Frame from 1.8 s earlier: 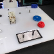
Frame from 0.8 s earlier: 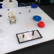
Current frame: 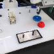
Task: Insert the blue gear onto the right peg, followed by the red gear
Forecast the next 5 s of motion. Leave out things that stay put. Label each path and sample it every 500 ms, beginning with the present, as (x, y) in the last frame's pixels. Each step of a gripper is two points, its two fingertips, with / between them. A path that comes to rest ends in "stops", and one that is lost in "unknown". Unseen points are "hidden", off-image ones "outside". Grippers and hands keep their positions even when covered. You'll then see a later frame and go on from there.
blue gear: (37, 18) (37, 18) (37, 18) (37, 18) (38, 18) (39, 18) (40, 17) (39, 19) (38, 23) (36, 27) (34, 31)
gripper: (37, 15)/(50, 14) (32, 21)/(44, 20) (30, 22)/(42, 21) (29, 20)/(41, 19) (30, 21)/(39, 20) (32, 20)/(40, 19) (33, 18)/(42, 17) (31, 19)/(42, 18) (28, 23)/(40, 22) (25, 30)/(38, 28) (22, 33)/(35, 32)

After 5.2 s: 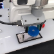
blue gear: (34, 31) (33, 30) (33, 30) (35, 29) (33, 31) (35, 29) (33, 32) (33, 34) stops
gripper: (22, 33)/(35, 32) (22, 32)/(35, 31) (22, 32)/(35, 31) (24, 31)/(36, 29) (22, 33)/(35, 31) (24, 32)/(36, 30) (22, 35)/(35, 34) (22, 37)/(34, 36) (24, 36)/(35, 34) (23, 27)/(41, 26) (29, 21)/(44, 20)

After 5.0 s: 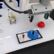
red gear: (41, 25) (41, 25) (41, 25) (41, 25) (41, 25) (41, 25) (41, 25) (41, 25) (43, 22) (44, 22) (42, 23)
gripper: (29, 21)/(44, 20) (33, 17)/(46, 16) (32, 20)/(46, 19) (33, 24)/(47, 22) (31, 27)/(44, 25) (31, 29)/(44, 27) (31, 29)/(45, 27) (34, 29)/(42, 28) (37, 25)/(44, 25) (38, 24)/(45, 23) (36, 25)/(44, 25)

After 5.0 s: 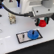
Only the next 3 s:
red gear: (42, 23) (37, 28) (34, 30) (34, 29) (34, 28) (34, 30) (34, 32)
gripper: (36, 25)/(44, 25) (29, 30)/(38, 29) (25, 34)/(34, 33) (26, 32)/(34, 31) (25, 31)/(34, 30) (25, 34)/(34, 33) (25, 35)/(33, 34)

